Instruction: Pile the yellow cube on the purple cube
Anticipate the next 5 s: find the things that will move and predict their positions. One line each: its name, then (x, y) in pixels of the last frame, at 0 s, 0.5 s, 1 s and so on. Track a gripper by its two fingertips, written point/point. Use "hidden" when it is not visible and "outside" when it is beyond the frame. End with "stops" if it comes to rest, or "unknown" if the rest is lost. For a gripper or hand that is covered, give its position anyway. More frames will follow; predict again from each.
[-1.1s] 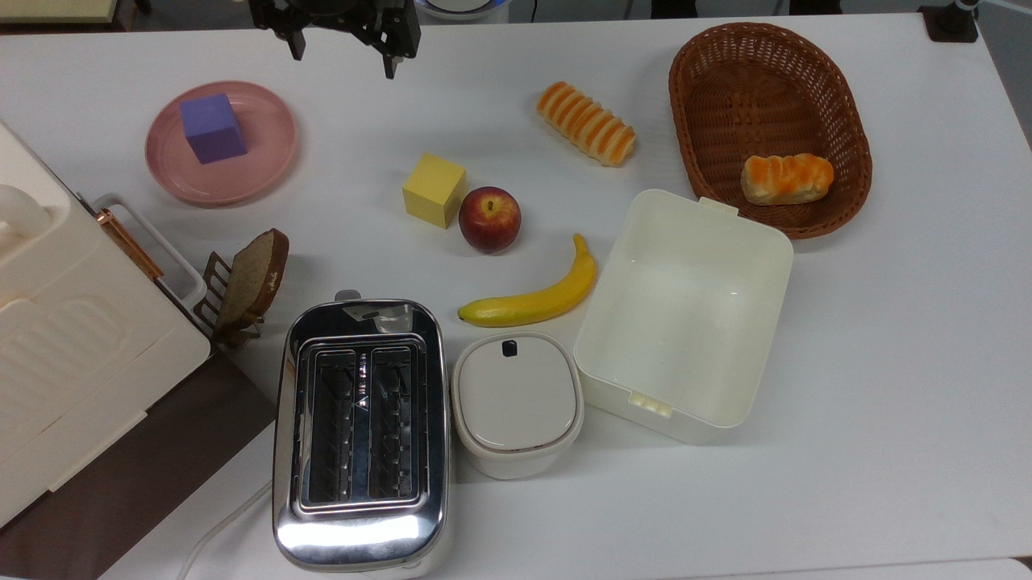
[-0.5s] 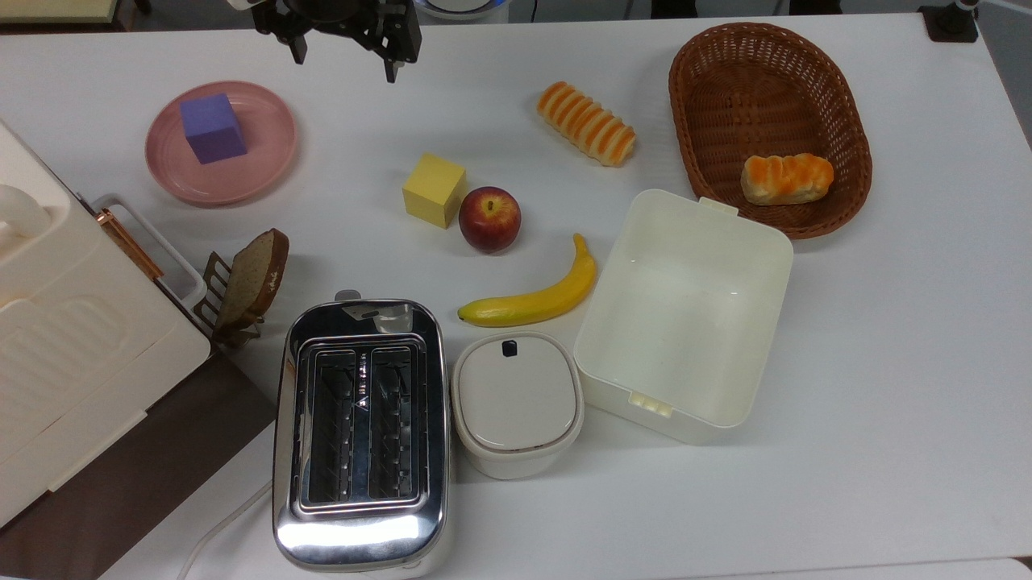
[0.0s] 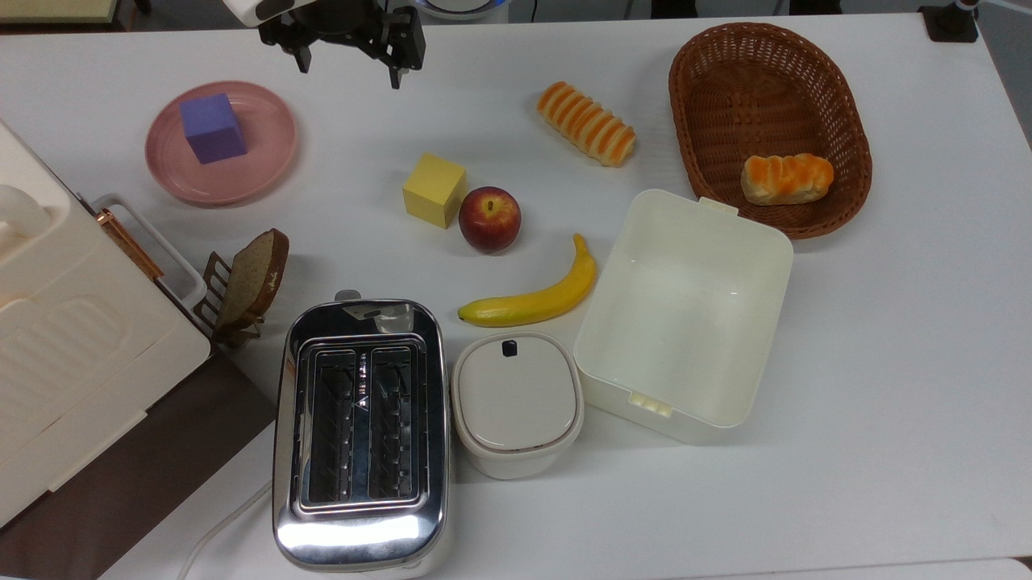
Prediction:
yellow cube: (434, 190) (434, 190) (434, 190) (434, 190) (432, 196) (426, 197) (424, 201) (403, 189) (334, 139) (213, 81) (181, 83)
red apple: (490, 219) (490, 219) (490, 219) (490, 219) (487, 224) (497, 228) (521, 234) (516, 226) stops
gripper: (311, 67)/(394, 81) (337, 89)/(418, 98) (381, 132)/(454, 146) (422, 173)/(485, 194) (415, 181)/(477, 203) (402, 181)/(464, 203) (387, 179)/(449, 198) (381, 182)/(437, 196) (322, 117)/(367, 122) (187, 70)/(230, 72) (160, 81)/(201, 83)

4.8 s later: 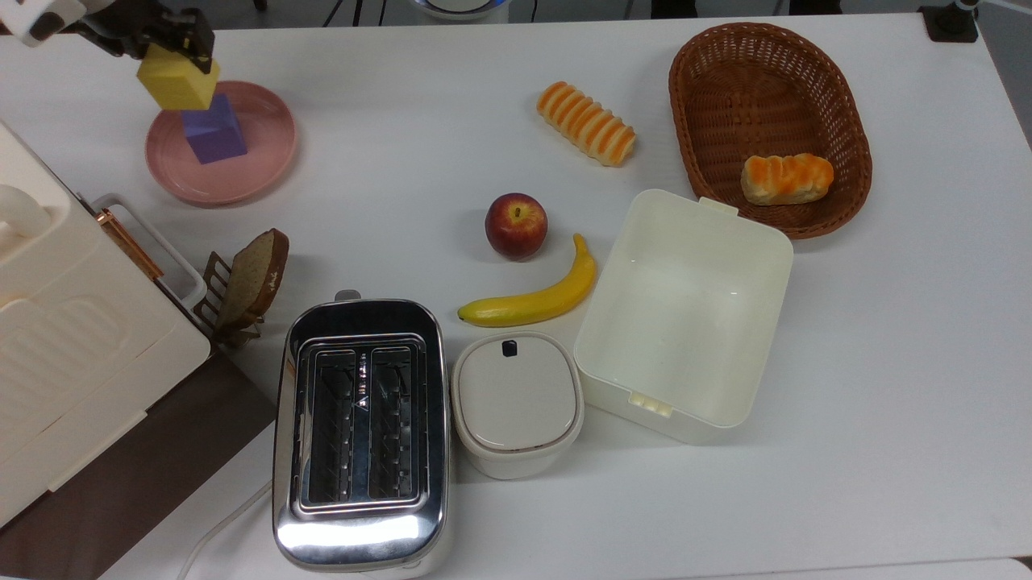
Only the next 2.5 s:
yellow cube: (179, 74) (183, 92) (188, 101) stops
gripper: (167, 68)/(208, 69) (167, 92)/(207, 93) (156, 91)/(220, 93) (136, 73)/(209, 73) (230, 79)/(314, 79) (362, 82)/(447, 78)

